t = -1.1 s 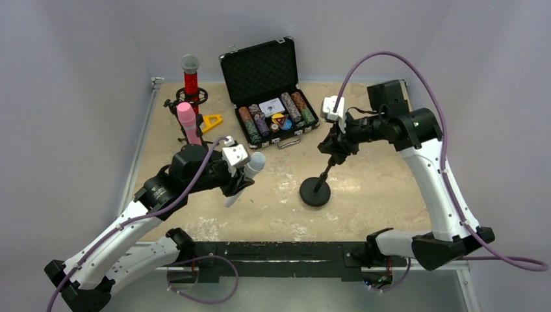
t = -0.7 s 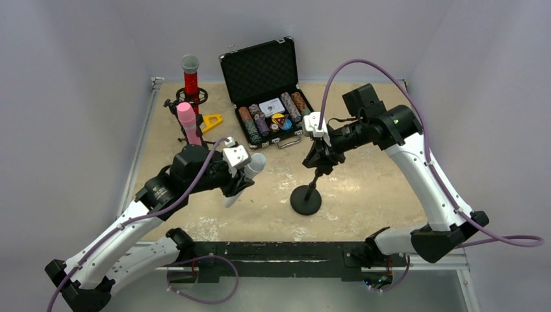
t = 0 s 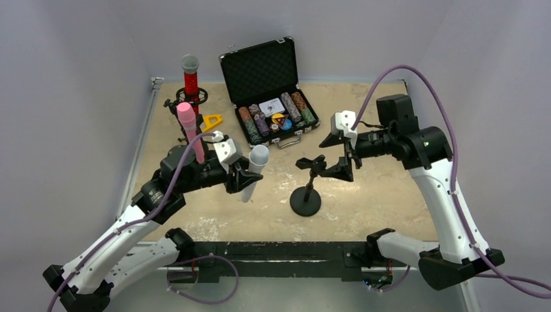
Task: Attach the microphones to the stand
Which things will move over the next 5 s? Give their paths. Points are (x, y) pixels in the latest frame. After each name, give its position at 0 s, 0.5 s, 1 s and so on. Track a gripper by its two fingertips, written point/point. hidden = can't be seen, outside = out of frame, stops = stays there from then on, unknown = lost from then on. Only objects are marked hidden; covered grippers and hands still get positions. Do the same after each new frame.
white microphone: (254, 172) (274, 164) (293, 156) (303, 157) (303, 161) (303, 164) (303, 164) (300, 157) (270, 131) (246, 129) (245, 131)
black round-base microphone stand: (307, 188) (307, 189) (306, 191) (305, 194) (305, 196) (305, 196) (305, 196) (305, 195) (286, 175) (266, 169) (259, 171)
robot's left gripper: (258, 165)/(262, 175) (285, 151)/(288, 161) (299, 149)/(302, 159) (310, 150)/(312, 160) (300, 141)/(309, 168) (256, 157)/(268, 185) (236, 177)/(251, 200) (236, 178)/(251, 200) (230, 182)/(246, 203) (225, 184)/(242, 203) (223, 185)/(240, 204)
robot's right gripper: (320, 173)/(320, 146) (313, 174)/(313, 149) (313, 175)/(313, 167) (313, 177)/(312, 167) (319, 185)/(318, 155) (320, 197)/(318, 167) (310, 200)/(304, 176) (305, 186)/(304, 185) (284, 164)/(284, 163) (254, 153)/(253, 150) (272, 172)/(268, 152)

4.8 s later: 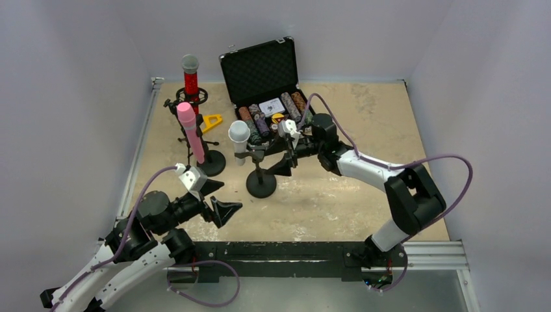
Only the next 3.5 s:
white microphone: (240, 140) (246, 127) (240, 129) stops
robot's left gripper: (225, 183)/(242, 203) (217, 185)/(235, 205) (197, 176)/(221, 189) (188, 167)/(215, 171) (190, 172)/(216, 180) stops
robot's right gripper: (264, 172)/(261, 155) (294, 171)/(294, 149) (332, 169)/(346, 143) (348, 155)/(369, 136) (350, 154)/(373, 144) (349, 159)/(371, 153) stops

